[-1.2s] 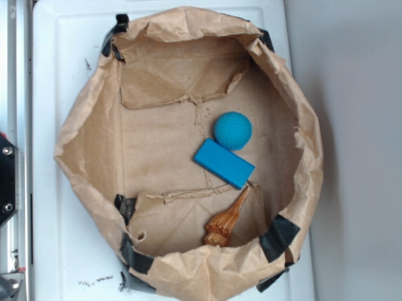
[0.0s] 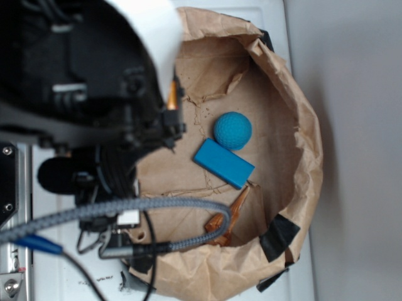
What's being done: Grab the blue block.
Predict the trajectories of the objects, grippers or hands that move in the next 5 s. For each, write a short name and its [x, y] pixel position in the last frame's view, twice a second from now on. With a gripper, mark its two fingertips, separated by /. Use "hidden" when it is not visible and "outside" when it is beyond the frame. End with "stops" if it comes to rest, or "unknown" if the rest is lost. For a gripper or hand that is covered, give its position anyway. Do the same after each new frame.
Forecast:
blue rectangular block: [224, 164] [224, 164] [224, 164] [224, 164] [224, 164] [224, 164] [224, 164] [230, 162] [238, 161] [242, 166] [242, 164]
black robot gripper: [141, 78]/[141, 129] [158, 90]/[158, 135] [174, 102]/[174, 141] [186, 109]/[186, 145] [193, 113]/[193, 149] [209, 112]/[209, 149] [225, 110]/[225, 149] [234, 111]/[234, 150] [238, 111]/[237, 149] [237, 106]/[238, 146] [222, 98]/[225, 137]

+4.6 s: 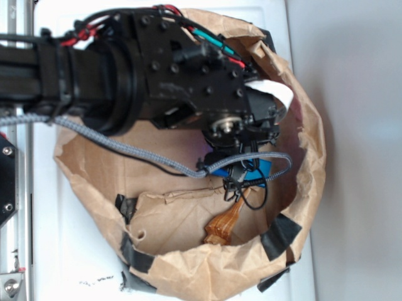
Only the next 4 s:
blue rectangular block: [242, 167] [242, 164] [242, 164] [244, 164] [245, 164] [243, 165] hidden hidden [222, 161]
brown spiral seashell: [225, 221] [225, 221] [225, 221] [225, 221] [225, 221] [225, 221] [206, 216] [200, 219] [193, 222]
black robot gripper: [236, 105]/[239, 145] [220, 100]/[222, 138] [207, 108]/[208, 145] [222, 109]/[223, 147] [256, 96]/[258, 136] [274, 113]/[273, 154] [259, 144]/[256, 182] [255, 132]/[253, 171] [251, 121]/[250, 161]

